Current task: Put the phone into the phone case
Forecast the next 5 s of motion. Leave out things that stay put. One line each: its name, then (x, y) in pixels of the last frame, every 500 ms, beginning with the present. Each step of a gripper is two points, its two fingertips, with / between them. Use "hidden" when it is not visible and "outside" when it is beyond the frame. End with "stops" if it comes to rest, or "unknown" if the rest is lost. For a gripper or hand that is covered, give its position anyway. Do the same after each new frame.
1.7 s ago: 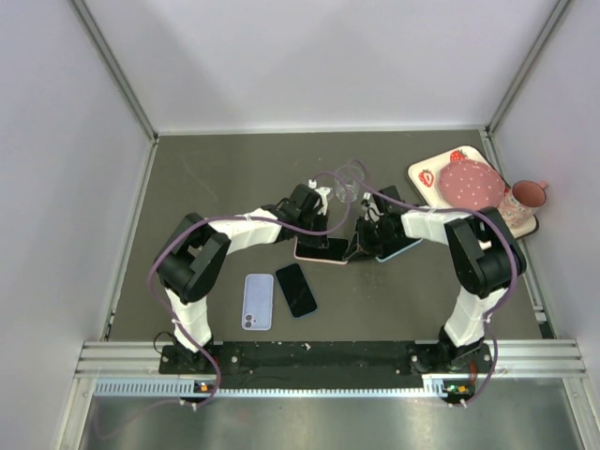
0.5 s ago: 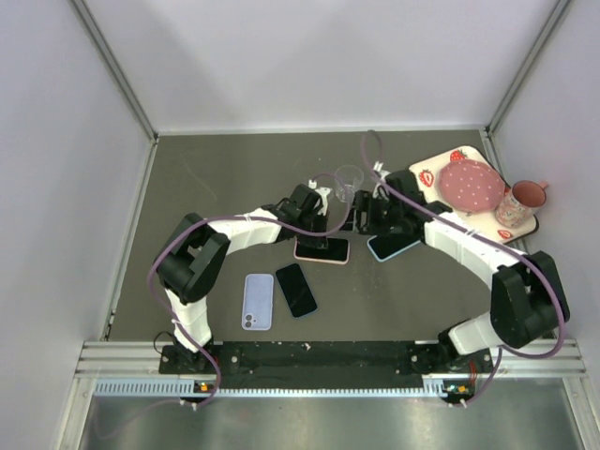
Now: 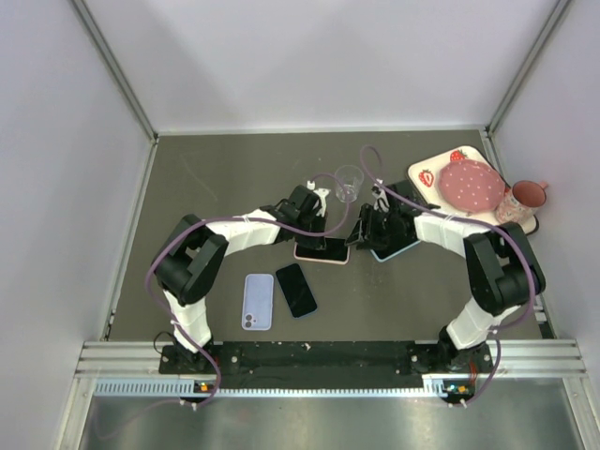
phone in pink case: (322, 249) (322, 249) (322, 249) (322, 249) (322, 249) (322, 249) (322, 249) (322, 249) (325, 248) (326, 242) (336, 230)
robot's left gripper: (323, 247)/(323, 247) (321, 249)/(321, 249) (321, 250)/(321, 250) (320, 250)/(320, 250) (318, 249)/(318, 249) (308, 253)/(308, 253) (281, 249)/(291, 248) (286, 255)/(292, 253) (299, 251)/(300, 250) (301, 246)/(302, 246) (311, 236)/(312, 236)
robot's right gripper: (347, 244)/(356, 247) (344, 243)/(349, 245) (345, 244)/(348, 245) (345, 245)/(348, 246) (346, 242)/(348, 242) (352, 238)/(352, 238) (343, 233)/(367, 232) (341, 246)/(365, 245) (344, 257)/(352, 257) (347, 248)/(352, 249) (354, 233)/(360, 234)

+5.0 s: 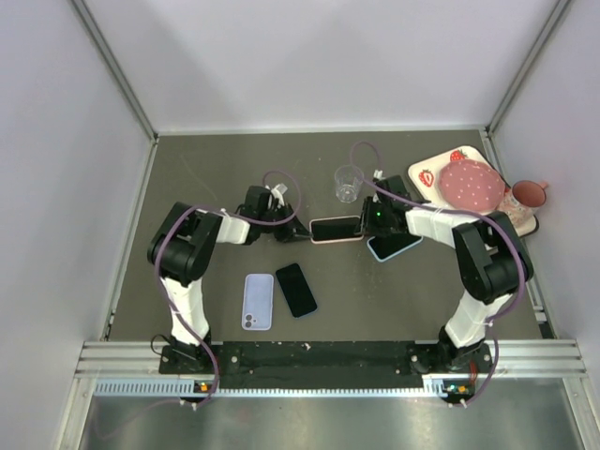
phone in pink case: (337, 229) (363, 223) (368, 224) stops
lavender phone case: (258, 302) (258, 302) (258, 302) (258, 302) (258, 302) (258, 302) (257, 300) (269, 279) (320, 272) (342, 279) (343, 279)
robot's left gripper: (312, 236)/(313, 235) (338, 230)/(339, 229) (333, 230)/(341, 228) (285, 233)/(296, 233) (267, 270)/(274, 271) (270, 285)/(273, 285) (272, 289)/(272, 289) (286, 264)/(286, 264) (349, 273)/(349, 273) (357, 276)/(361, 285) (323, 265)/(333, 272)
robot's right gripper: (355, 232)/(361, 233) (366, 221)/(388, 226) (375, 217)/(403, 223) (370, 221)/(398, 224) (362, 231)/(390, 232) (361, 233)/(388, 234) (360, 233)/(388, 234) (361, 232)/(388, 233) (381, 230)/(409, 236) (384, 233)/(412, 240) (377, 238)/(404, 244)

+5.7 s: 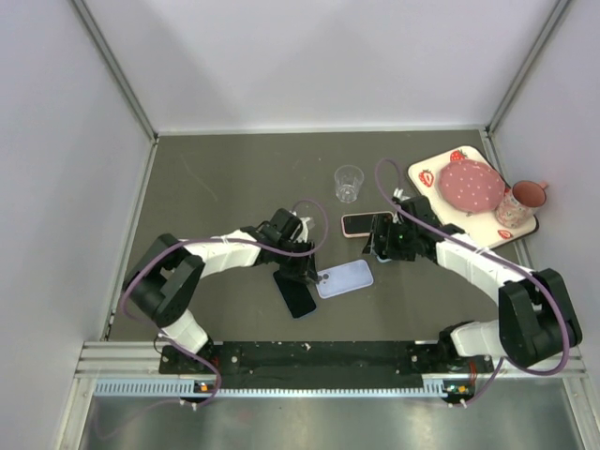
lavender phone case: (344, 278) (344, 278) (341, 265) (337, 266) stops
black phone with dark blue edge: (294, 292) (293, 292) (292, 292) (292, 292) (292, 292) (292, 292) (292, 292) (296, 296) (304, 307) (307, 313) (317, 310)
robot's left gripper: (310, 281)/(318, 281) (315, 274)/(316, 274) (313, 261)/(313, 261) (305, 256)/(308, 257) (295, 240)/(310, 247) (265, 247)/(280, 247) (266, 256)/(278, 253) (272, 270)/(282, 267) (284, 290)/(292, 288) (282, 296)/(291, 293) (290, 304)/(298, 302)
robot's right gripper: (364, 252)/(387, 256) (365, 256)/(387, 259) (365, 257)/(388, 260) (364, 255)/(388, 258) (363, 257)/(387, 260) (349, 262)/(375, 262) (339, 269)/(366, 267) (322, 283)/(348, 281) (329, 295)/(355, 295) (330, 324)/(354, 326) (320, 322)/(343, 328)

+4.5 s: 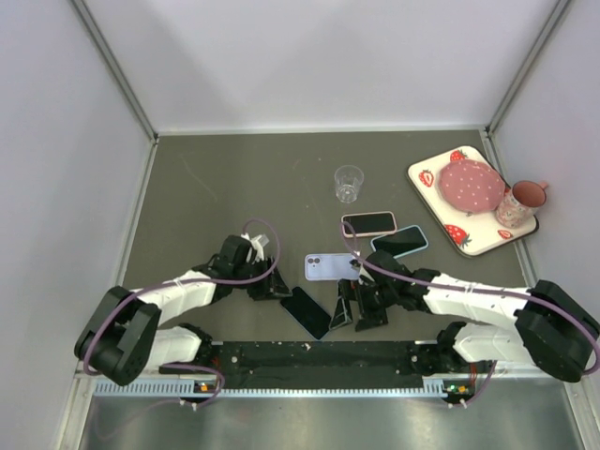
black phone with dark blue edge: (307, 313) (318, 310) (327, 307) (330, 307) (329, 307) (315, 296) (305, 266) (300, 243) (302, 234) stops
robot's left gripper: (283, 296)/(291, 294) (290, 304)/(298, 302) (301, 308)/(309, 306) (295, 302)/(307, 299) (306, 300)/(315, 298) (318, 295)/(319, 295) (312, 274)/(314, 274) (294, 227)/(295, 226) stops
robot's right gripper: (330, 327)/(354, 329) (320, 322)/(343, 328) (331, 295)/(355, 301) (339, 300)/(365, 305) (349, 302)/(358, 304) (343, 303)/(347, 305) (341, 275)/(356, 276) (343, 247)/(364, 247) (333, 238)/(342, 232) (325, 239)/(328, 236) (324, 238)/(324, 238)

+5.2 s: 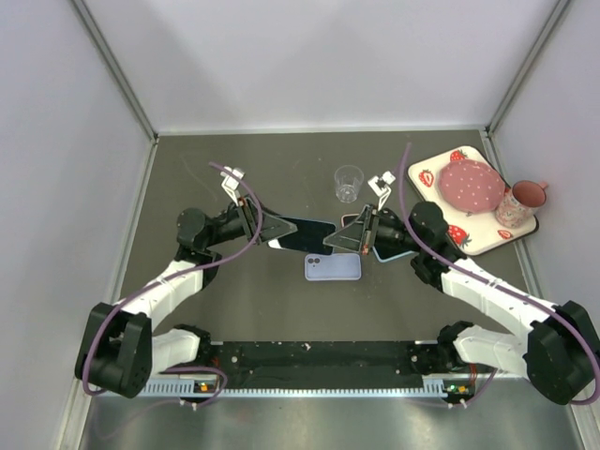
black phone with dark blue edge: (303, 234) (307, 243) (334, 243) (355, 241) (351, 247) (345, 254) (338, 260) (334, 262) (332, 263) (328, 265) (325, 266)
robot's left gripper: (297, 222)/(296, 225) (275, 202)/(288, 205) (255, 229)/(273, 228) (274, 250)/(291, 252) (287, 250)/(303, 252) (287, 251)/(303, 253) (287, 255)/(303, 258) (285, 258)/(300, 260) stops
robot's right gripper: (324, 239)/(324, 239) (327, 246)/(327, 246) (351, 245)/(351, 245) (372, 243)/(372, 243) (369, 248)/(369, 248) (361, 254)/(361, 254) (353, 259)/(353, 259) (350, 260)/(350, 260) (349, 262)/(350, 262) (347, 268)/(347, 268) (344, 269)/(344, 269)

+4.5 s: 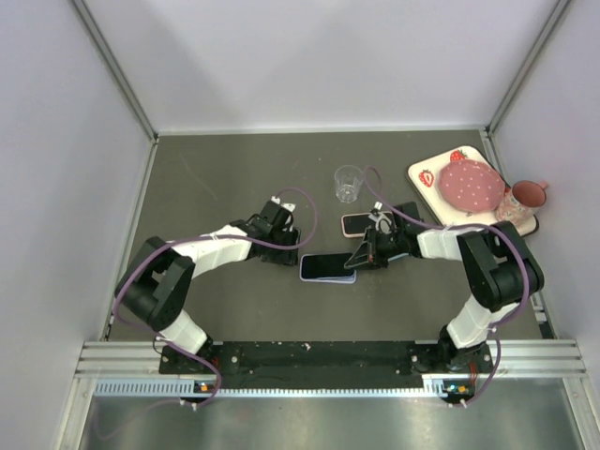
lavender phone case: (328, 268) (324, 268) (316, 268) (311, 268) stops
black phone with dark blue edge: (328, 265) (324, 266) (316, 266) (311, 267) stops
robot's left gripper: (282, 261)/(297, 263) (284, 256)/(297, 258) (302, 255)/(302, 255) (313, 266)/(313, 266) (317, 267)/(317, 267) (318, 266)/(318, 266) (318, 265)/(318, 265) (314, 266)/(314, 266) stops
robot's right gripper: (347, 268)/(347, 268) (344, 269)/(344, 269) (336, 269)/(336, 269) (331, 270)/(331, 270) (327, 269)/(331, 269) (325, 268)/(336, 268) (340, 270)/(354, 269) (335, 265)/(346, 267) (334, 273)/(340, 274) stops

